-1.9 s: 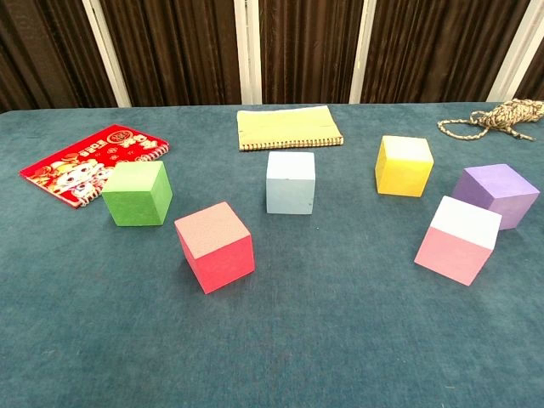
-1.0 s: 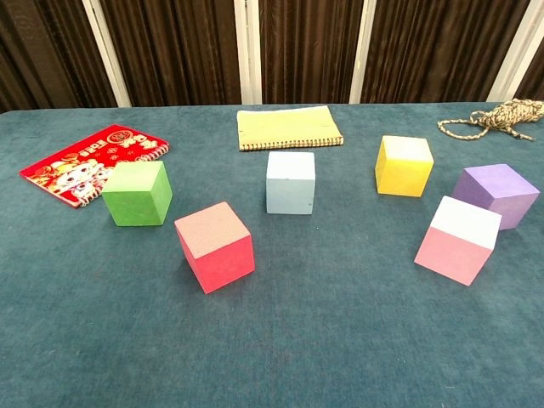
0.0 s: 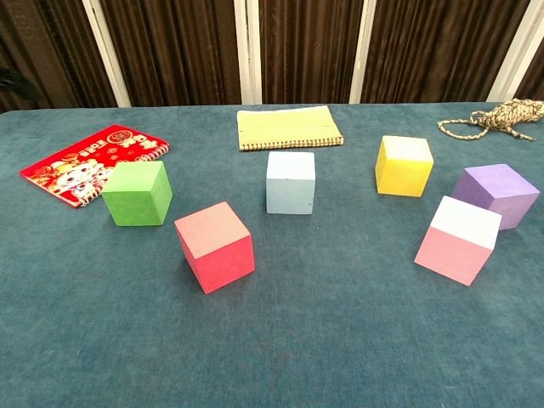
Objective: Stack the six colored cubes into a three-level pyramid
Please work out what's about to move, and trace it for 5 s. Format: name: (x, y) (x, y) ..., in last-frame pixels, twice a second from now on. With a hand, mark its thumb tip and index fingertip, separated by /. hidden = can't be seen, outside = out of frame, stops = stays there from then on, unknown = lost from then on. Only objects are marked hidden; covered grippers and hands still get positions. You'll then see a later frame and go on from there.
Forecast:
green cube: (138, 193) (138, 193) (138, 193) (138, 193) (138, 193) (138, 193) (138, 189) (159, 161) (186, 157) (201, 161) (215, 168)
left robot hand: (0, 157)/(41, 100) (61, 181)/(96, 126) (98, 197)/(130, 143) (118, 203)/(145, 151) (129, 206)/(152, 161) (128, 205)/(150, 161) (131, 196)/(150, 157) (153, 167)/(167, 131) (181, 161)/(195, 128) (197, 166)/(209, 131) (212, 172)/(223, 137)

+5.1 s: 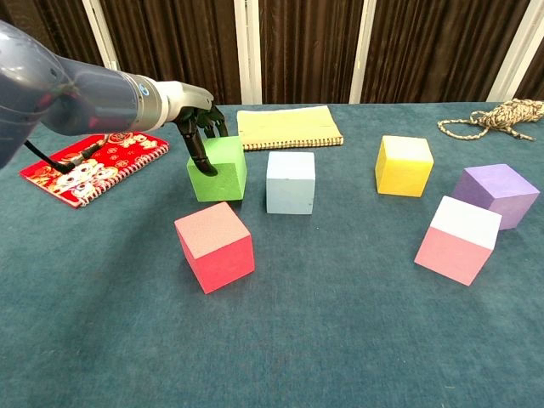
green cube: (218, 169) (228, 175) (235, 177) (237, 177) (239, 179) (238, 179) (241, 179) (242, 180) (243, 181) stops
left robot hand: (215, 173)/(225, 139) (226, 180)/(236, 145) (233, 182)/(243, 147) (236, 182)/(245, 148) (239, 184)/(247, 149) (238, 184)/(246, 149) (241, 185)/(249, 149) (243, 186)/(250, 151) (244, 187)/(252, 151) stops

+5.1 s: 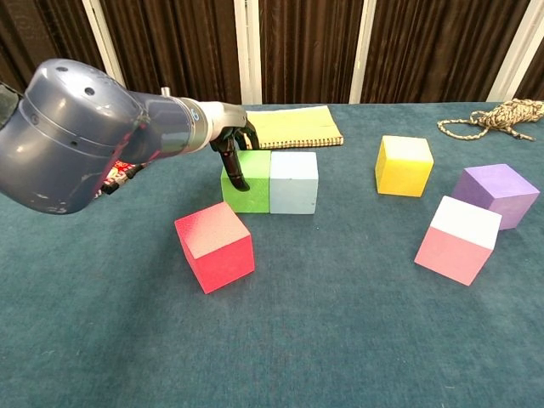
left robot hand: (247, 190)/(257, 150) (245, 190)/(259, 142) (220, 139)/(235, 79) (94, 82)/(113, 12) (31, 75)/(41, 0) outside outside outside outside outside outside
right robot hand: outside outside outside outside (495, 156)/(468, 103) (419, 163)/(398, 116) (413, 168)/(396, 123) (414, 173)/(397, 130) (411, 172)/(396, 136) (409, 171)/(397, 138) (406, 169)/(396, 135)

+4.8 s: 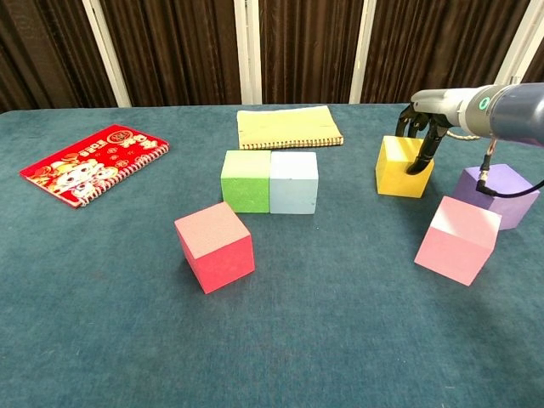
yellow cube: (405, 167) (398, 161) (392, 167) (382, 178) (376, 183) (365, 184) (350, 184) stops
right robot hand: (409, 173)/(398, 139) (402, 165)/(393, 130) (398, 173)/(383, 134) (388, 184)/(374, 145) (381, 190)/(366, 151) (369, 191)/(356, 153) (354, 190)/(342, 153) (347, 190)/(335, 153) (347, 190)/(335, 154) (349, 191)/(336, 154) (350, 193)/(339, 155)

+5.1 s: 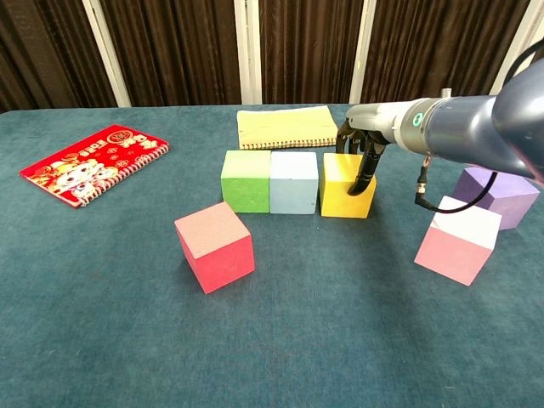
right robot hand: (350, 193)/(339, 155) (343, 190)/(333, 153) (342, 190)/(332, 153) (342, 191)/(330, 153) (342, 192)/(331, 153) (341, 195)/(328, 152) (352, 186)/(335, 137) (378, 161)/(357, 102) (459, 136)/(433, 76) (513, 170)/(469, 112) (539, 190)/(495, 137)

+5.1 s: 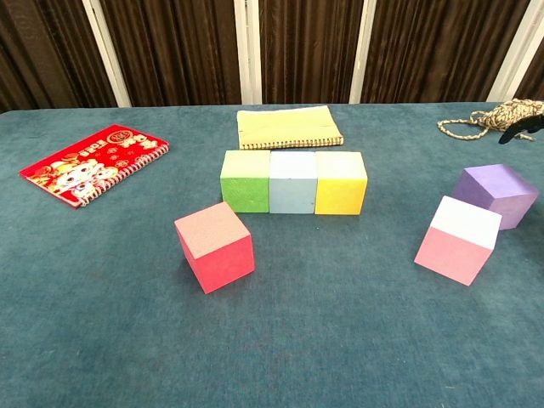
purple cube: (495, 196) (495, 196) (495, 196) (495, 196) (495, 196) (494, 193) (482, 169) (439, 126) (379, 113) (327, 118) (327, 119)
right robot hand: (542, 194)/(501, 142) (531, 202)/(484, 151) (519, 205)/(474, 158) (510, 208)/(468, 165) (508, 208)/(470, 168) (502, 205)/(472, 165) (492, 179)/(464, 139) (444, 132)/(426, 92) (372, 118)/(362, 81) (320, 123)/(312, 85) (320, 124)/(314, 86)

